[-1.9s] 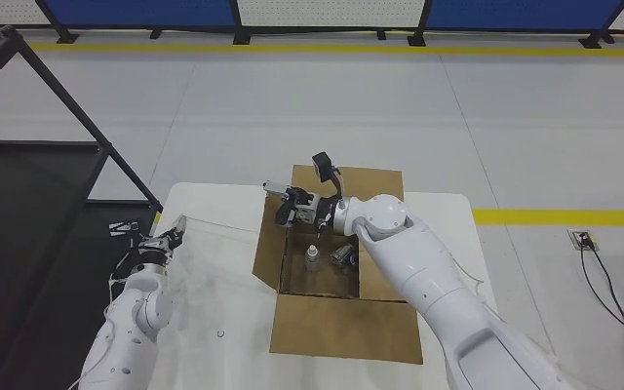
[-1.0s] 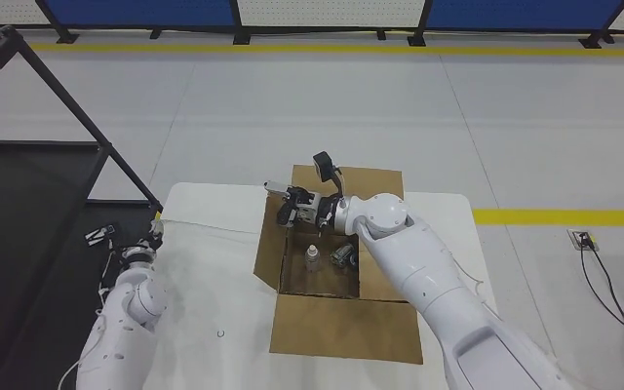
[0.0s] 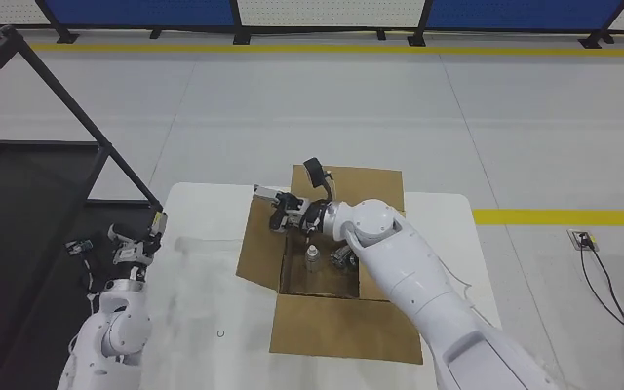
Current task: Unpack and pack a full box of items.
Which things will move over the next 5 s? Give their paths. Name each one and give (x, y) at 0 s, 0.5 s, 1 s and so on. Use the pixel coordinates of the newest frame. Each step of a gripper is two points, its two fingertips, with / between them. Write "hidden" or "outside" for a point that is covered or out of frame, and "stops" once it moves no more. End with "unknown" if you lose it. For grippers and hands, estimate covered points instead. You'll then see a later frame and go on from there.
robot's left gripper: (118, 227)/(166, 215) (157, 239)/(201, 261) (189, 249)/(232, 273) (192, 252)/(236, 276) (192, 254)/(236, 280) (187, 246)/(235, 274) (160, 233)/(216, 258) (133, 239)/(191, 256) (130, 241)/(186, 256) (128, 240)/(184, 254) (118, 227)/(175, 233)
robot's right gripper: (256, 190)/(274, 221) (245, 197)/(269, 223) (244, 200)/(265, 227) (268, 189)/(276, 214) (292, 195)/(293, 217) (304, 211)/(307, 223) (299, 199)/(305, 222) (246, 207)/(269, 229) (237, 211)/(271, 229) (235, 213)/(270, 230) (246, 199)/(274, 218)

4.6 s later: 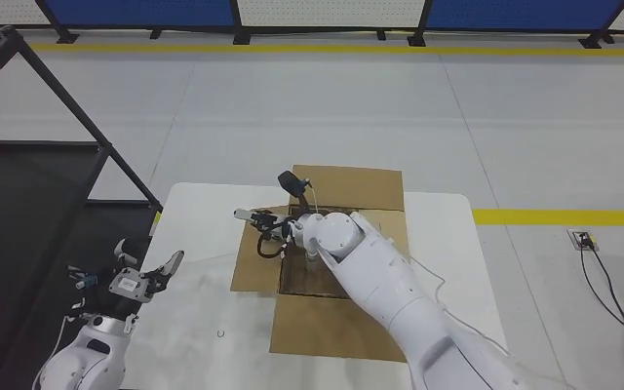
robot's left gripper: (128, 240)/(184, 254) (120, 221)/(176, 226) (187, 200)/(235, 223) (243, 204)/(288, 235) (250, 209)/(293, 240) (324, 235)/(355, 253) (348, 264)/(378, 260) (346, 272)/(378, 269) (357, 268)/(384, 262) (357, 271)/(382, 265) (365, 258)/(384, 253)
robot's right gripper: (235, 212)/(270, 230) (256, 193)/(279, 213) (333, 183)/(329, 198) (395, 191)/(376, 201) (394, 192)/(376, 203) (438, 224)/(409, 213) (489, 248)/(448, 229) (478, 245)/(440, 229) (480, 250)/(442, 231) (481, 253)/(442, 233) (484, 259)/(444, 236)

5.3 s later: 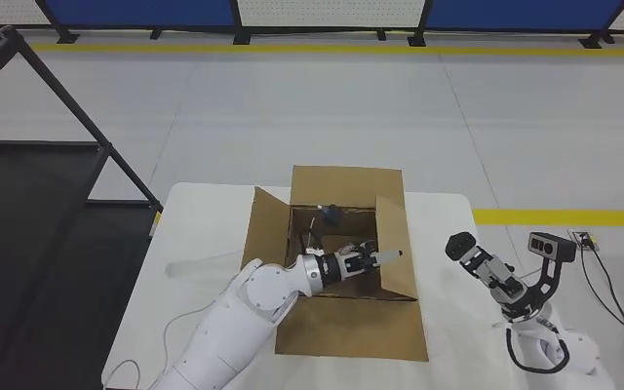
robot's left gripper: (379, 252)/(400, 253) (417, 260)/(447, 264) (429, 276)/(462, 280) (432, 280)/(464, 283) (421, 251)/(448, 261) (340, 226)/(361, 249) (261, 222)/(272, 253) (207, 223)/(208, 252) (184, 224)/(179, 252) (155, 227)/(141, 252) (128, 232)/(103, 256)
robot's right gripper: (492, 262)/(450, 238) (550, 286)/(498, 258) (546, 289)/(495, 267) (500, 264)/(466, 258) (491, 264)/(465, 261) (457, 269)/(447, 269) (422, 264)/(424, 268) (408, 253)/(414, 259) (402, 244)/(409, 251) (370, 232)/(386, 225) (331, 239)/(361, 226)

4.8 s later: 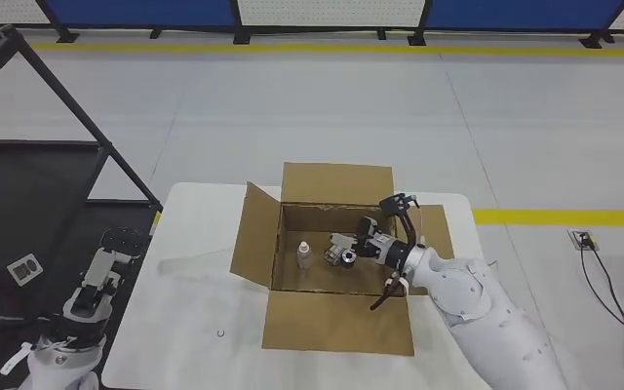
small clear bottle with white cap: (303, 255) (303, 255) (303, 255) (304, 252) (306, 247) (308, 242) (319, 236) (339, 222) (418, 192) (469, 243) (472, 264)
robot's left gripper: (129, 231)/(105, 255) (129, 232)/(104, 255) (115, 234)/(80, 255) (107, 237)/(69, 259) (111, 233)/(75, 253) (122, 228)/(90, 246) (140, 226)/(114, 242) (139, 226)/(113, 241) (132, 223)/(104, 236) (134, 218)/(105, 231) (134, 218)/(105, 231)
robot's right gripper: (331, 240)/(361, 226) (327, 243)/(360, 227) (300, 269)/(336, 232) (290, 270)/(324, 232) (297, 256)/(306, 246) (300, 242)/(308, 235) (326, 230)/(336, 223) (325, 231)/(335, 223) (422, 188)/(435, 185) (488, 238)/(501, 238) (474, 262)/(485, 261)

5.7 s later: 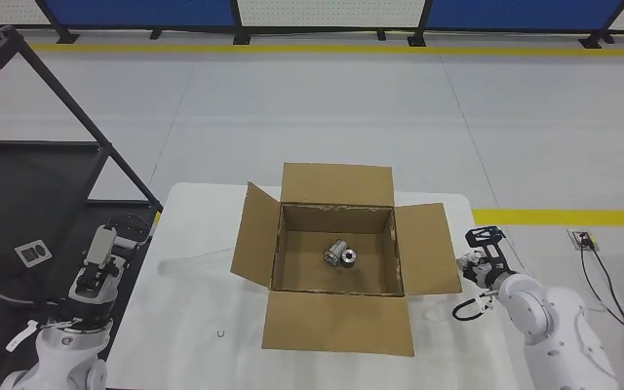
metal cylindrical coupling: (348, 258) (348, 258) (348, 258) (348, 258) (348, 258) (348, 258) (348, 258) (348, 258) (348, 258) (348, 253) (345, 245)
robot's left gripper: (134, 218)/(105, 231) (134, 218)/(105, 231) (134, 218)/(105, 231) (133, 218)/(104, 231) (133, 222)/(98, 233) (136, 222)/(101, 233) (125, 227)/(88, 240) (121, 227)/(80, 242) (116, 227)/(74, 243) (116, 226)/(75, 242) (129, 222)/(91, 236)
robot's right gripper: (460, 261)/(471, 259) (447, 263)/(491, 256) (474, 221)/(538, 217) (376, 246)/(426, 211) (332, 259)/(373, 223) (330, 266)/(371, 230) (331, 276)/(363, 237) (337, 274)/(361, 246) (342, 268)/(355, 254) (344, 258)/(353, 248) (339, 245)/(348, 235)

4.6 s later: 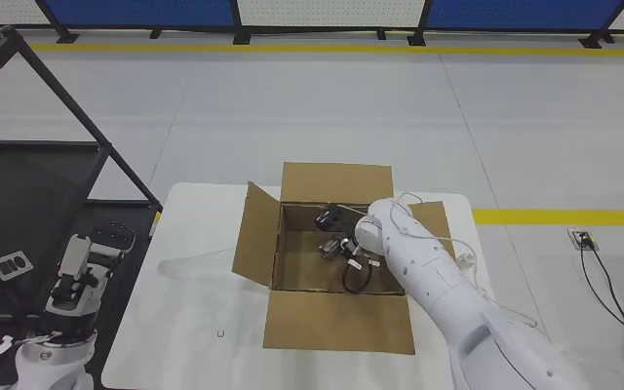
metal cylindrical coupling: (348, 253) (345, 245) (357, 248) (415, 260) (476, 292) (464, 298) (460, 297) (457, 294) (457, 293) (457, 293) hidden
metal cylindrical coupling: (331, 247) (329, 244) (334, 249) (343, 253) (333, 248) (332, 248) (341, 253) stops
robot's left gripper: (119, 225)/(78, 241) (129, 221)/(91, 236) (136, 220)/(102, 233) (176, 213)/(150, 224) (209, 209)/(191, 219) (203, 208)/(185, 217) (199, 207)/(182, 215) (196, 208)/(179, 217) (192, 208)/(172, 218) (162, 210)/(136, 222) (125, 211)/(92, 222)
robot's right gripper: (343, 254)/(352, 244) (340, 245)/(349, 234) (343, 245)/(354, 233) (410, 255)/(426, 248) (473, 295)/(491, 295) (460, 296)/(476, 295) (456, 296)/(471, 295) (441, 295)/(484, 293) (456, 257)/(517, 261) (412, 221)/(476, 202) (336, 247)/(377, 207)

